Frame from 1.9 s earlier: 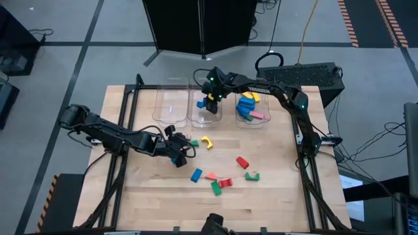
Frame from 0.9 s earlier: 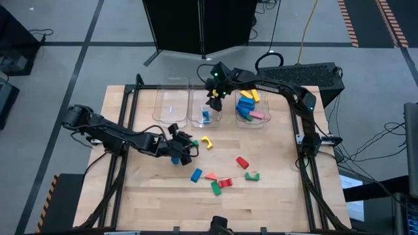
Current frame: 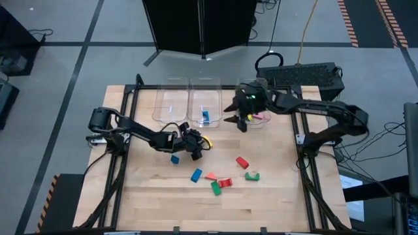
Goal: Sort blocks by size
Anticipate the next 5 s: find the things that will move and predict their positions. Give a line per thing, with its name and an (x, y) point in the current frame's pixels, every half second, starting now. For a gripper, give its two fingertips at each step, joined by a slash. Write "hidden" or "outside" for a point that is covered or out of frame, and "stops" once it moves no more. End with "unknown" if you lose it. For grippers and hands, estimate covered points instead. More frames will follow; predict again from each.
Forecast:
yellow arch block: (207, 142) (207, 142) (207, 142) (208, 142) (210, 142) (213, 144) (215, 146) (216, 148) (217, 151) (217, 149) (220, 126)
robot's left gripper: (201, 134)/(204, 141) (202, 133)/(205, 140) (203, 135)/(204, 139) (204, 137)/(204, 138) (206, 137)/(206, 138) (210, 138)/(210, 139) (212, 143)/(212, 143) (214, 146)/(215, 147) (214, 146)/(214, 147) (213, 143)/(214, 147) (205, 139)/(206, 145)
robot's right gripper: (224, 119)/(224, 111) (228, 126)/(227, 118) (226, 130)/(225, 121) (226, 132)/(225, 123) (225, 133)/(224, 124) (228, 144)/(226, 134) (231, 156)/(228, 147) (222, 153)/(219, 145) (217, 153)/(215, 149) (217, 150)/(216, 146) (219, 128)/(219, 122)

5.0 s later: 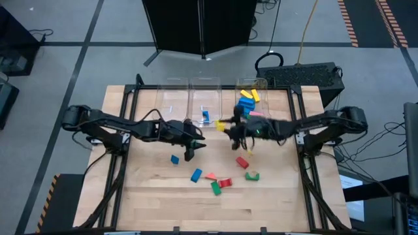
yellow arch block: (220, 126) (208, 103) (207, 102) (209, 104) (212, 109) stops
robot's left gripper: (205, 139)/(206, 145) (196, 142)/(197, 148) (189, 145)/(191, 151) (189, 144)/(191, 152) (189, 144)/(191, 153) (187, 139)/(190, 147) (188, 140)/(191, 148) (194, 143)/(196, 150) (211, 158)/(212, 166) (224, 171)/(224, 179) (223, 180)/(222, 188)
robot's right gripper: (219, 128)/(219, 122) (208, 108)/(208, 102) (208, 107)/(208, 103) (209, 106)/(209, 101) (209, 107)/(210, 100) (212, 109)/(212, 102) (219, 117)/(219, 109) (236, 135)/(236, 126) (243, 140)/(244, 132) (242, 134)/(244, 126) (241, 140)/(243, 132)

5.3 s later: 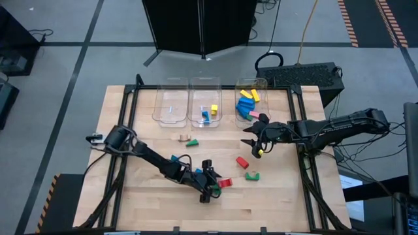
red arch block: (225, 183) (225, 183) (226, 182) (226, 181) (226, 180) (226, 180) (226, 180) (227, 178) (229, 173) (227, 160) (225, 150)
robot's left gripper: (222, 178)/(221, 190) (221, 175)/(222, 188) (220, 180)/(220, 190) (218, 174)/(218, 184) (220, 172)/(218, 184) (225, 172)/(220, 186) (224, 175)/(221, 184) (224, 175)/(222, 182) (227, 170)/(225, 176) (223, 152)/(223, 159) (221, 146)/(222, 153)
robot's right gripper: (241, 140)/(243, 131) (241, 140)/(243, 131) (241, 140)/(243, 131) (241, 140)/(243, 131) (241, 140)/(243, 132) (241, 140)/(243, 132) (241, 140)/(243, 131) (241, 140)/(243, 132) (240, 142)/(242, 134) (234, 153)/(234, 143) (233, 154)/(233, 144)

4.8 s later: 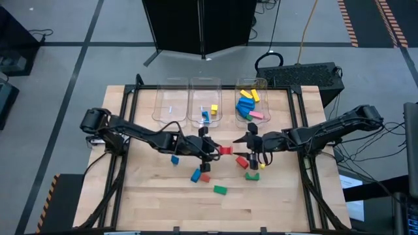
red arch block: (225, 150) (225, 150) (225, 150) (225, 148) (223, 128) (211, 109) (201, 104) (202, 105) stops
robot's left gripper: (221, 146)/(222, 153) (222, 145)/(222, 152) (222, 146)/(222, 153) (221, 146)/(221, 155) (203, 125)/(208, 139) (186, 128)/(192, 141) (177, 135)/(182, 147) (172, 138)/(177, 150) (175, 136)/(179, 148) (178, 132)/(181, 144) (180, 131)/(182, 143)
robot's right gripper: (234, 154)/(234, 144) (230, 155)/(230, 145) (228, 153)/(228, 147) (228, 152)/(228, 147) (224, 130)/(225, 125) (213, 113)/(214, 108) (203, 106)/(204, 102) (202, 107)/(203, 102) (203, 111)/(205, 105) (206, 120)/(207, 113) (209, 121)/(209, 114)

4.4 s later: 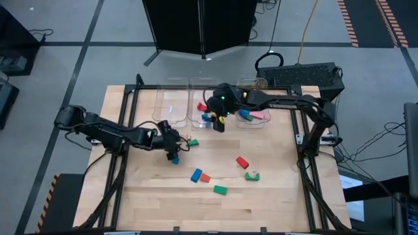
natural wood arch block: (185, 138) (185, 138) (185, 138) (186, 138) (188, 138) (192, 140) (198, 144) (199, 147) (201, 148) (201, 148) (201, 142)
robot's left gripper: (178, 132)/(181, 144) (179, 132)/(182, 144) (181, 132)/(183, 144) (182, 135)/(183, 145) (181, 137)/(183, 142) (188, 137)/(189, 143) (196, 144)/(197, 149) (196, 147)/(197, 151) (197, 148)/(198, 153) (198, 147)/(198, 153) (197, 140)/(198, 151)
robot's right gripper: (205, 119)/(205, 112) (209, 121)/(209, 114) (210, 122)/(210, 114) (210, 123)/(210, 116) (215, 128)/(215, 122) (222, 148)/(221, 141) (215, 150)/(213, 143) (207, 148)/(204, 139) (203, 149)/(201, 141) (203, 147)/(201, 142) (203, 143)/(202, 138)

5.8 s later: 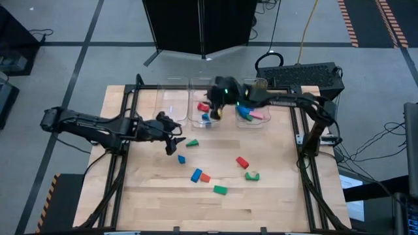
natural wood arch block: (202, 99) (199, 99) (200, 105) (200, 112) stops
robot's left gripper: (181, 125)/(186, 138) (182, 129)/(186, 141) (183, 133)/(188, 144) (185, 133)/(190, 146) (190, 136)/(195, 149) (203, 144)/(206, 158) (218, 153)/(219, 167) (233, 159)/(232, 173) (248, 169)/(245, 183) (250, 170)/(248, 184) (250, 171)/(249, 181)
robot's right gripper: (203, 103)/(205, 97) (203, 103)/(204, 99) (204, 105)/(205, 101) (205, 104)/(206, 97) (218, 104)/(218, 97) (235, 124)/(235, 117) (247, 137)/(247, 130) (250, 146)/(251, 139) stops

